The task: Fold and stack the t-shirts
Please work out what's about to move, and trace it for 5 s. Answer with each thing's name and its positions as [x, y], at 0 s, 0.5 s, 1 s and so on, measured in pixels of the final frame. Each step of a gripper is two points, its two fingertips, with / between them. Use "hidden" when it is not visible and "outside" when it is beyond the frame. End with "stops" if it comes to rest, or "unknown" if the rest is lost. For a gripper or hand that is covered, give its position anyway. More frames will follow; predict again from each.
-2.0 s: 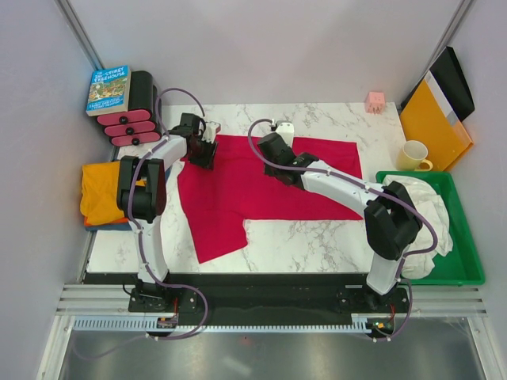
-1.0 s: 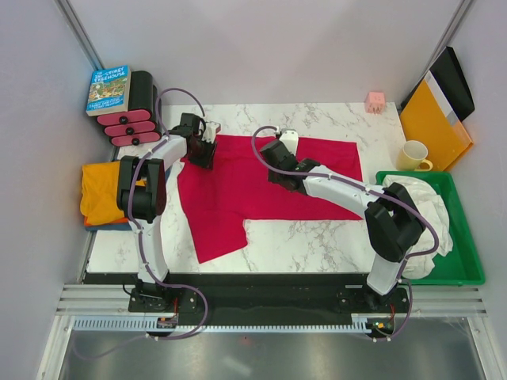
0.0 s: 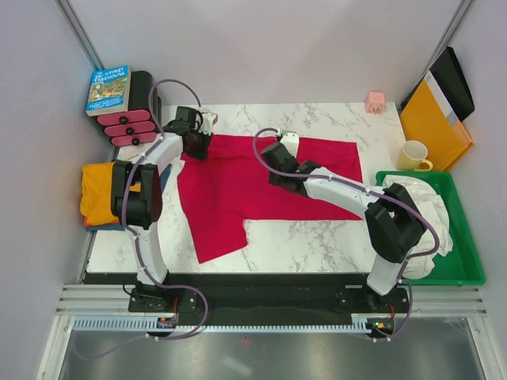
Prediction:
robot's left gripper: [207, 158]/[207, 158] [215, 178]/[215, 178] [219, 189]/[220, 190] [202, 152]/[214, 156] [205, 154]/[215, 157] [204, 154]/[214, 157] [201, 151]/[212, 154] [193, 149]/[207, 151] [202, 174]/[214, 179] [196, 200]/[207, 204] [189, 215]/[199, 220]
robot's right gripper: [274, 175]/[280, 175] [277, 176]/[283, 177] [279, 179]/[285, 180] [304, 167]/[310, 168] [317, 159]/[320, 160] [323, 153]/[327, 154] [336, 150]/[339, 152] [339, 154]/[346, 158] [328, 171]/[334, 173] [331, 179]/[337, 181] [339, 175]/[344, 178]

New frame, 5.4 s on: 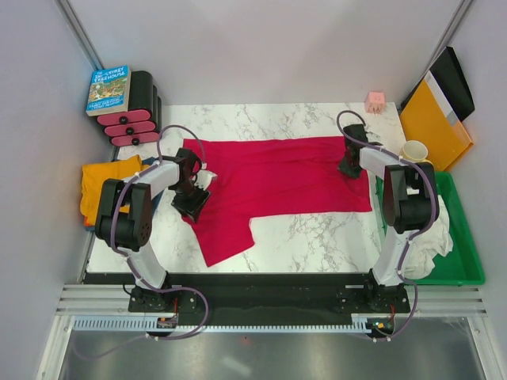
red t-shirt: [265, 184] [264, 184] [264, 185] [264, 185] [263, 185] [263, 185] [263, 185] [263, 185] [262, 178] [260, 168] [259, 164]
robot's left gripper: [185, 216]/[195, 222] [179, 212]/[192, 218] [189, 200]/[202, 207] [194, 219]/[205, 227] [194, 186]/[207, 192] [197, 170]/[209, 173] [200, 165]/[211, 169] [200, 165]/[211, 168] [201, 160]/[212, 163] [202, 144]/[214, 147] [184, 136]/[198, 138]
robot's right gripper: [346, 174]/[351, 177] [348, 172]/[355, 176] [336, 144]/[345, 148] [334, 183]/[344, 186] [317, 182]/[325, 183] [322, 165]/[328, 167] [321, 150]/[328, 151] [322, 146]/[328, 148] [315, 141]/[322, 143] [313, 135]/[320, 138] [316, 131]/[326, 136]

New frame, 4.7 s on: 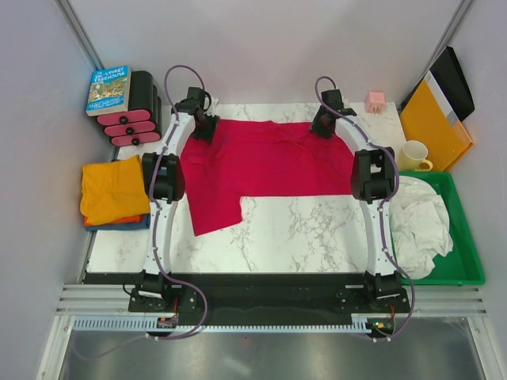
robot's left gripper: [198, 139]/[211, 142] [178, 134]/[193, 136] [184, 201]/[199, 206] [183, 219]/[196, 224] [195, 204]/[207, 208] [191, 201]/[202, 201] [171, 183]/[189, 185] [176, 181]/[199, 185] [172, 180]/[196, 183] [170, 181]/[195, 183] [206, 191]/[231, 184]
robot's right gripper: [312, 132]/[319, 136] [317, 122]/[328, 127] [305, 178]/[316, 181] [318, 188]/[329, 191] [321, 202]/[333, 205] [320, 204]/[332, 206] [320, 201]/[332, 203] [328, 194]/[340, 195] [321, 191]/[334, 192] [325, 191]/[338, 193] [329, 194]/[342, 195]

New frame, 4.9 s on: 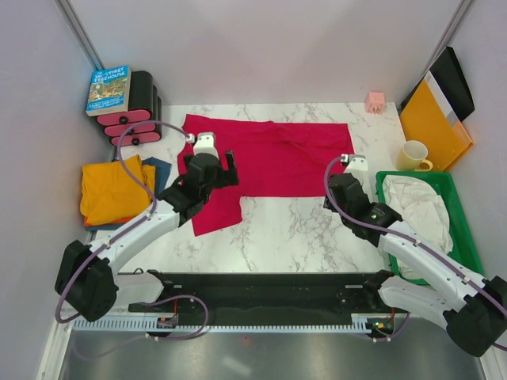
red t-shirt: [259, 164] [259, 164] [259, 164] [259, 164] [258, 165] [256, 167] [256, 167] [256, 167] [260, 173] [262, 180] [261, 190]
robot's left gripper: [207, 170]/[234, 167] [193, 229]/[215, 216] [188, 238]/[209, 225] [200, 228]/[204, 226] [202, 230]/[202, 230] [202, 232]/[202, 232] [202, 231]/[202, 231] [202, 231]/[202, 231] [201, 221]/[201, 221] [197, 223]/[197, 223] [187, 230]/[187, 230]
robot's right gripper: [329, 194]/[342, 195] [327, 196]/[340, 197] [329, 201]/[342, 202] [329, 203]/[342, 204] [335, 208]/[347, 210] [342, 194]/[353, 198] [351, 190]/[362, 194] [354, 189]/[363, 194] [358, 208]/[358, 208] [358, 213]/[358, 213] [359, 222]/[359, 222]

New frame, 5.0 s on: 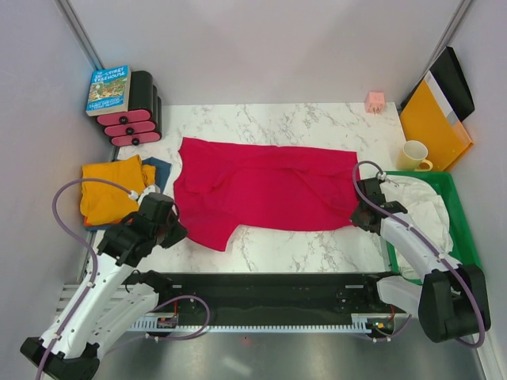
red t-shirt: [261, 190] [263, 185] [264, 178] [265, 173] [268, 171] [269, 170] [271, 167] [272, 166] [272, 166] [272, 166] [268, 174]
robot's left gripper: [187, 231]/[187, 231] [186, 207]/[186, 207] [185, 186]/[185, 186] [194, 159]/[194, 159] [202, 142]/[202, 142] [202, 141]/[202, 141] [198, 141]/[198, 141] [198, 146]/[198, 146] [184, 145]/[202, 138] [207, 180]/[207, 180] [200, 198]/[200, 198]
robot's right gripper: [359, 222]/[359, 222] [361, 201]/[361, 201] [362, 193]/[362, 193] [361, 182]/[361, 182] [361, 184]/[361, 184] [361, 176]/[361, 176] [366, 170]/[366, 170] [362, 171]/[362, 171] [343, 146]/[356, 153] [338, 175]/[338, 175] [333, 187]/[333, 187]

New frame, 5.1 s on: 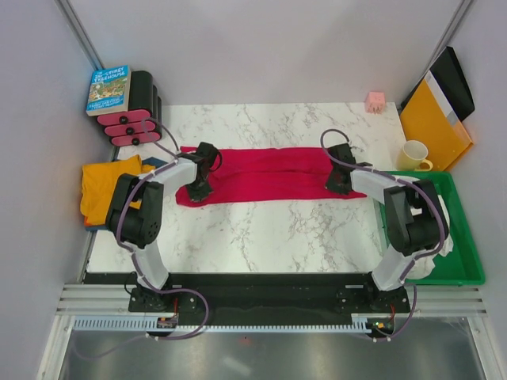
red t-shirt: [268, 175] [265, 186] stops
robot's left gripper: [199, 201]/[199, 201] [192, 209]/[198, 206] [201, 206]/[210, 201] [196, 198]/[201, 196] [201, 194]/[205, 192] [210, 188]/[216, 185] [215, 189]/[220, 187] [218, 188]/[218, 188] [225, 164]/[225, 164] [236, 166]/[236, 166] [214, 156]/[235, 152]
robot's right gripper: [333, 190]/[333, 190] [314, 189]/[327, 192] [248, 200]/[261, 194] [244, 189]/[252, 184] [266, 201]/[267, 201] [266, 202]/[268, 202] [266, 200]/[268, 200] [266, 201]/[268, 200] [269, 205]/[271, 204] [270, 206]/[271, 206] [271, 199]/[273, 199]

